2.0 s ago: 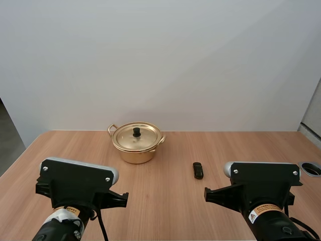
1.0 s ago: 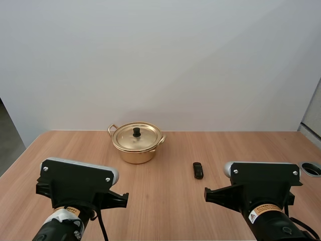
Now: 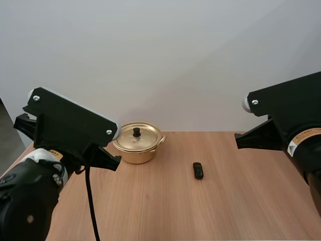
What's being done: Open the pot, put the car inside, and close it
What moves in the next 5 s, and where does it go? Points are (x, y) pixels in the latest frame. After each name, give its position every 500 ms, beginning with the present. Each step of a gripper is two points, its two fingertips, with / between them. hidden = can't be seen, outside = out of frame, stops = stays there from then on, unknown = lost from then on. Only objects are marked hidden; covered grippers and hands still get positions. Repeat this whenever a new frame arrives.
gold pot lid with black knob: (137, 136) (137, 136) (137, 136) (137, 136) (137, 136) (137, 136) (136, 136) (138, 99) (117, 43) (103, 21) (106, 20)
robot's left gripper: (86, 124)/(86, 124) (120, 92)/(120, 92) (113, 83)/(133, 87) (122, 117)/(138, 121) (125, 124)/(140, 127) (132, 126)/(146, 130) (132, 129)/(144, 134) (138, 106)/(144, 108) (111, 33)/(121, 35) (94, 5)/(106, 7) (97, 5)/(109, 6)
robot's right gripper: (278, 111)/(278, 111) (241, 135)/(241, 135) (228, 137)/(228, 137) (234, 137)/(234, 137) (234, 136)/(234, 136) (236, 136)/(236, 136) (236, 137)/(236, 137) (231, 148)/(231, 148) (203, 153)/(224, 151) (198, 160)/(216, 159) (189, 163)/(206, 159)

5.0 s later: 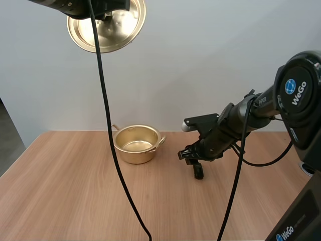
gold pot lid with black knob: (106, 20) (106, 18) (105, 12) (103, 0) (103, 0) (106, 0) (106, 14) (105, 31) (119, 72) (133, 114) (133, 127)
black toy car: (198, 170) (200, 170) (195, 129) (172, 108) (148, 126) (139, 139) (140, 140) stops
robot's left gripper: (97, 5)/(109, 6) (96, 2)/(108, 4) outside/(109, 2) outside outside outside outside (90, 14)/(103, 19) (119, 72)/(126, 74) (131, 110)/(137, 113) (131, 123)/(137, 125)
robot's right gripper: (189, 163)/(206, 159) (192, 172)/(206, 168) (195, 131)/(204, 129) (148, 101)/(157, 97) (132, 133)/(140, 128) (128, 136)/(137, 129) (139, 115)/(140, 115) (186, 79)/(186, 79) (233, 51)/(233, 51) (250, 49)/(250, 49) (252, 50)/(252, 50)

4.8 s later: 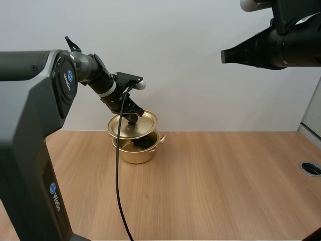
gold pot lid with black knob: (132, 125) (134, 131) (139, 133) (143, 134) stops
robot's left gripper: (132, 119)/(137, 121) (134, 125)/(140, 127) (140, 131)/(145, 133) (140, 129)/(149, 134) (135, 97)/(152, 103) (125, 60)/(141, 63) (122, 49)/(123, 49) (101, 113)/(101, 113) (92, 158)/(92, 158) (90, 184)/(90, 184) (87, 175)/(88, 175)
robot's right gripper: (252, 50)/(252, 50) (252, 50)/(252, 50) (252, 50)/(252, 50) (252, 50)/(252, 50) (252, 53)/(252, 53) (235, 60)/(235, 60) (232, 57)/(232, 57) (221, 90)/(221, 90) (216, 135)/(216, 135) (204, 142)/(204, 142) (233, 150)/(233, 150)

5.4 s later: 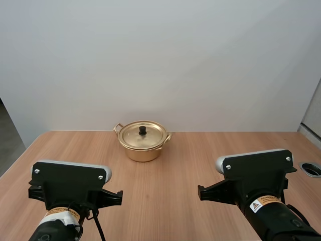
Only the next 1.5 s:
robot's right gripper: (227, 168)/(227, 168) (232, 172)/(232, 172) (230, 178)/(230, 178) (230, 178)/(230, 178)

